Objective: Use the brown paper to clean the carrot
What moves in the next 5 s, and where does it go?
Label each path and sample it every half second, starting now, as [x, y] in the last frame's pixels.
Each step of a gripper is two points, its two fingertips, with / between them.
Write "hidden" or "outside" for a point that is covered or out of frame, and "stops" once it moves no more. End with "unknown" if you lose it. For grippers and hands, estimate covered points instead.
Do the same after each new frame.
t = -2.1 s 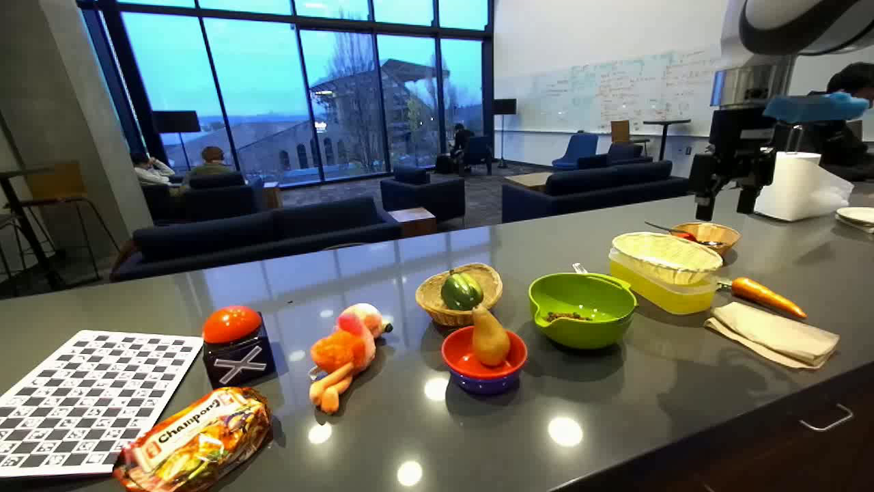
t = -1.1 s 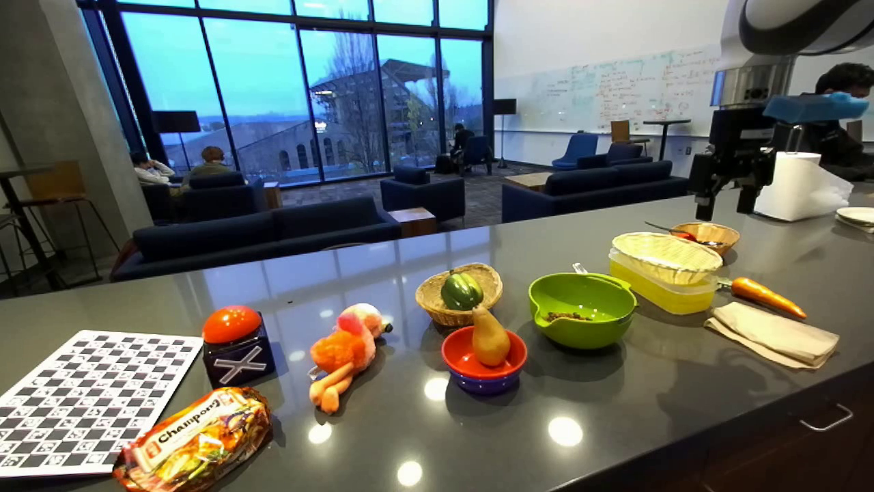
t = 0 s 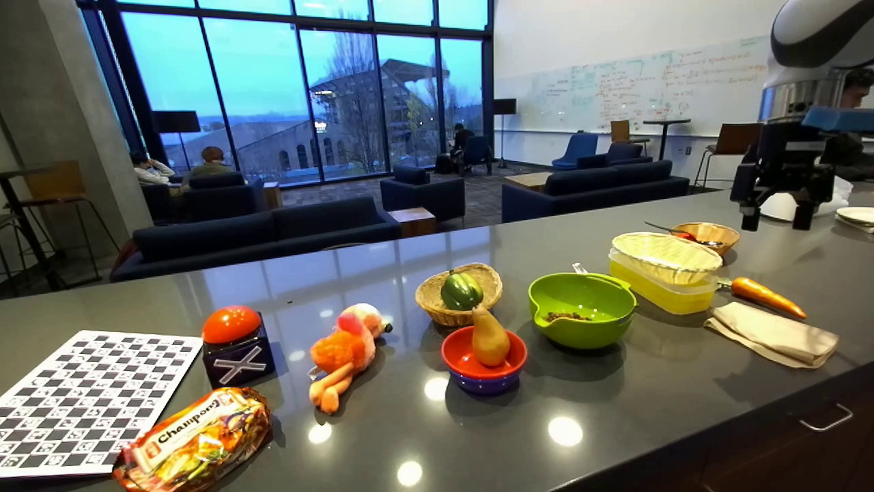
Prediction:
gripper: [797, 231]/[751, 232] [791, 248]/[745, 249] [795, 277]/[747, 277] [793, 299]/[743, 296] [792, 320]/[741, 313] [792, 328]/[740, 321] [791, 326]/[741, 319] [794, 319]/[746, 315] [795, 315]/[747, 312] [787, 316]/[742, 313] [783, 318]/[739, 315]

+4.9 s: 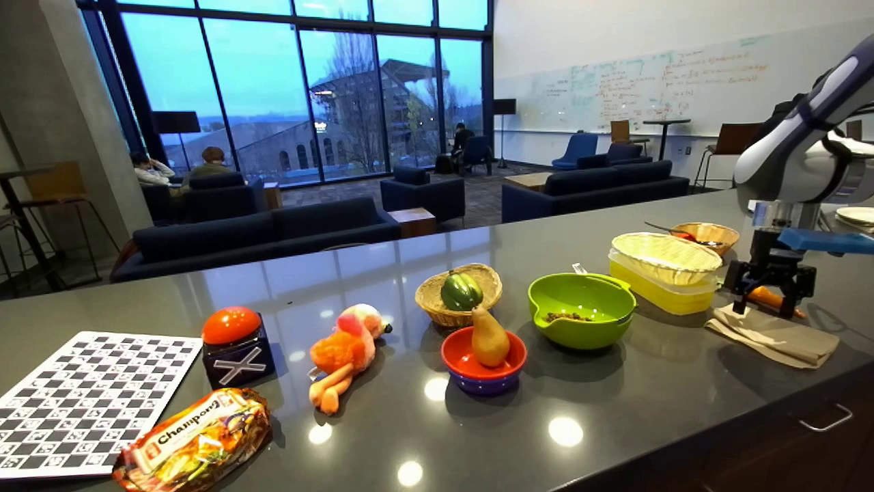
brown paper napkin: [773, 335] [772, 335] [763, 333] [764, 332] [768, 325] [776, 310] [778, 297] [769, 291] [761, 286] [754, 291] [750, 290]
gripper: [783, 318]/[740, 315] [774, 322]/[741, 320] [759, 321]/[752, 321] [755, 319]/[755, 319] [767, 303]/[767, 303] [774, 282]/[774, 282] [776, 262]/[775, 262] [766, 257]/[766, 256] [764, 258]/[763, 258] [757, 273]/[757, 273] [747, 282]/[746, 282]

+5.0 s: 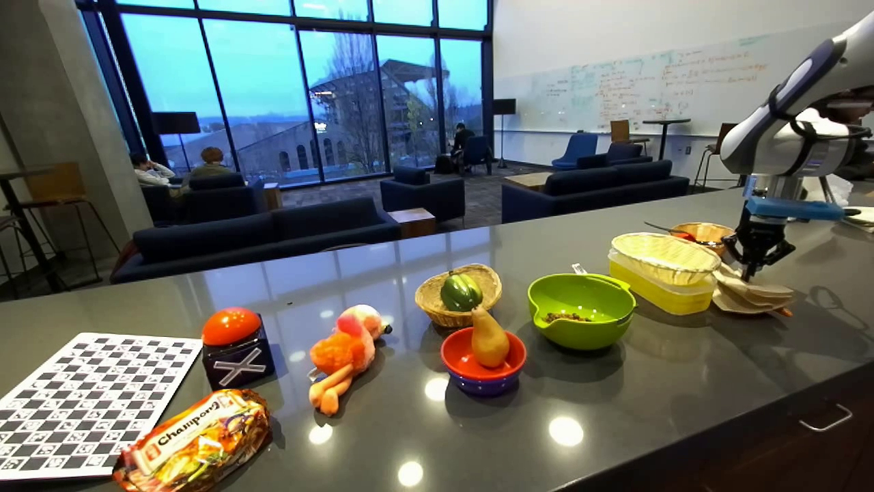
brown paper napkin: [750, 290] [745, 292] [741, 294] [742, 297] [748, 301] [752, 304] stops
gripper: [747, 282]/[746, 282] [744, 276]/[744, 276] [750, 278]/[750, 278] [755, 289]/[755, 289] [763, 300]/[763, 300] [768, 308]/[768, 308] [767, 304]/[766, 304] [763, 297]/[762, 297] [761, 309]/[760, 308] [758, 308]/[758, 308] [754, 298]/[754, 298]

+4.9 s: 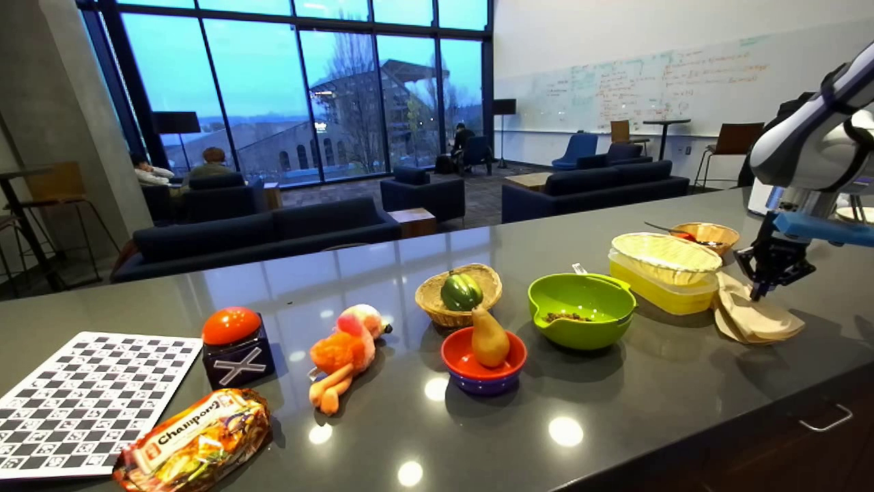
brown paper napkin: [754, 312] [755, 306] [748, 300] [743, 294] [737, 291] [735, 294] [735, 297] [734, 300] [733, 303] [742, 302] [741, 292]
orange carrot: hidden hidden hidden [743, 301] [743, 302] [735, 302] [729, 302] hidden hidden hidden [724, 302]
gripper: [755, 302]/[755, 302] [749, 289]/[749, 289] [748, 284]/[747, 284] [746, 279]/[746, 279] [743, 280]/[743, 280] [743, 289]/[743, 289] [746, 296]/[746, 296] [742, 305]/[741, 304] [742, 304]/[742, 303] [749, 293]/[749, 293] [745, 279]/[745, 279]

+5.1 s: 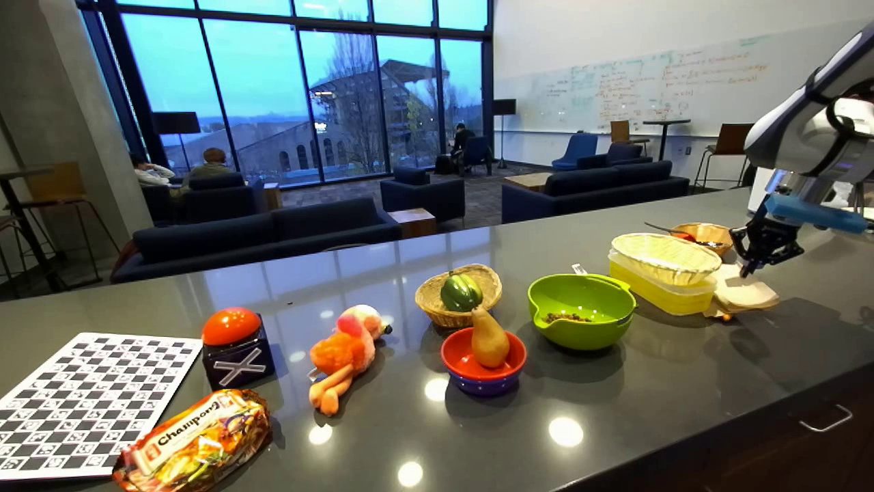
brown paper napkin: [740, 291] [734, 283] [729, 282] [726, 287] [724, 292] [722, 298] [721, 304] [720, 310] [730, 309] [749, 308] [763, 305]
gripper: [744, 278]/[744, 278] [736, 269]/[736, 268] [733, 268]/[733, 268] [731, 279]/[731, 279] [730, 293]/[730, 293] [734, 305]/[733, 305] [739, 316]/[738, 316] [743, 319]/[742, 319] [753, 310]/[753, 310] [772, 308]/[772, 308] [783, 297]/[783, 297]

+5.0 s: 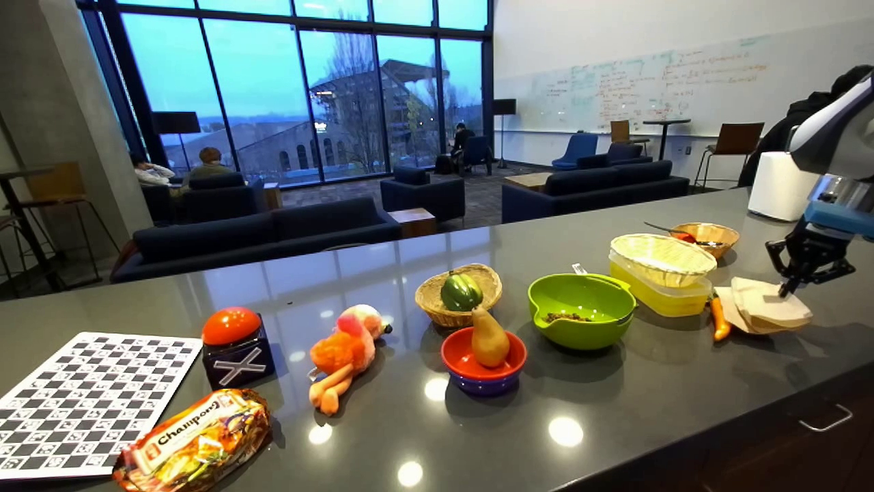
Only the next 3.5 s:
gripper: [783, 297]/[783, 297] [787, 295]/[787, 295] [780, 301]/[779, 301] [767, 306]/[767, 306] [764, 305]/[764, 304] [770, 304]/[757, 300] [794, 294]/[754, 282] [814, 265]/[760, 251]

